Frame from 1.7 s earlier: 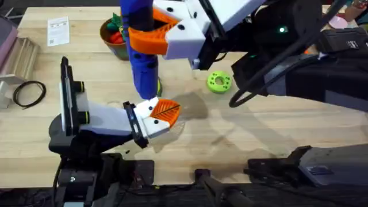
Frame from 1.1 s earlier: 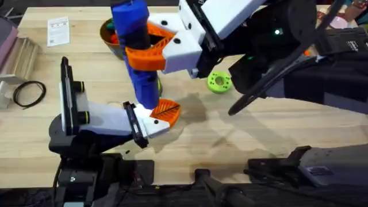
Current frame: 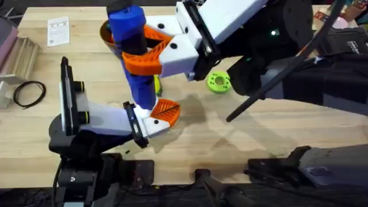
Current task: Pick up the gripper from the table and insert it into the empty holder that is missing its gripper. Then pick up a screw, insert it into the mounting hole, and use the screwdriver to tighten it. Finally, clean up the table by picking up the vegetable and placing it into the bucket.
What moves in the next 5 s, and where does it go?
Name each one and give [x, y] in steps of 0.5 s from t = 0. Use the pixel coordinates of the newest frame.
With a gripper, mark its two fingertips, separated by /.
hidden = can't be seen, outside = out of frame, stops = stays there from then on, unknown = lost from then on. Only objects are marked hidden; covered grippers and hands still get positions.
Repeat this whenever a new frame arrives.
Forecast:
blue electric screwdriver: [135, 55] [134, 54] [133, 54] [133, 54] [130, 34] [168, 20] [218, 18] [263, 35] [263, 50] [256, 59] [254, 59]
left gripper: [179, 104]/[180, 106] [179, 104]/[180, 106] [179, 104]/[180, 106] [179, 104]/[180, 106] [179, 104]/[180, 106] [179, 104]/[180, 106] [179, 104]/[180, 106] [179, 104]/[180, 106] [179, 104]/[180, 106] [178, 102]/[181, 109] [175, 97]/[184, 114]
right gripper: [122, 58]/[127, 33] [122, 57]/[126, 33] [121, 57]/[125, 33] [121, 57]/[125, 33] [113, 27]/[118, 8] [154, 3]/[159, 0] [204, 5]/[213, 0] [245, 38]/[252, 29] [247, 57]/[251, 46] [240, 60]/[242, 47] [237, 47]/[237, 31]

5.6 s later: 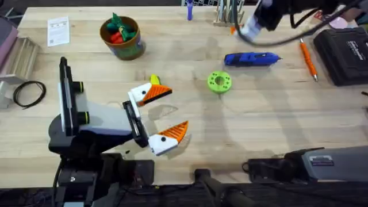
yellow toy corn cob: [156, 85] [156, 85] [156, 85] [156, 85] [156, 85] [156, 85] [156, 85] [158, 85] [139, 44] [105, 27] [109, 27]
left gripper: [171, 90]/[188, 121] [156, 77]/[177, 98] [141, 64]/[166, 74] [140, 56]/[163, 69] [140, 54]/[162, 67] [142, 79]/[169, 75] [147, 89]/[169, 82] [153, 87]/[163, 85] [135, 47]/[147, 44] [100, 28]/[112, 25] [103, 27]/[116, 24]
right gripper: [232, 31]/[230, 12] [244, 41]/[245, 27] [256, 51]/[259, 42] [252, 65]/[255, 57] [248, 76]/[251, 69] [247, 76]/[251, 69] [247, 76]/[251, 69] [247, 78]/[249, 74] stops

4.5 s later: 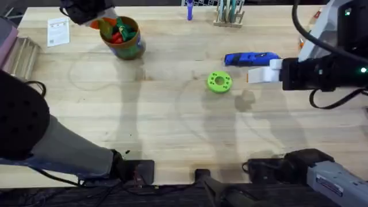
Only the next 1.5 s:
yellow toy corn cob: [105, 27] [109, 27] [112, 33] [111, 38]
left gripper: [100, 28]/[112, 25] [103, 27]/[116, 24] [99, 32]/[122, 25] [93, 36]/[124, 26]

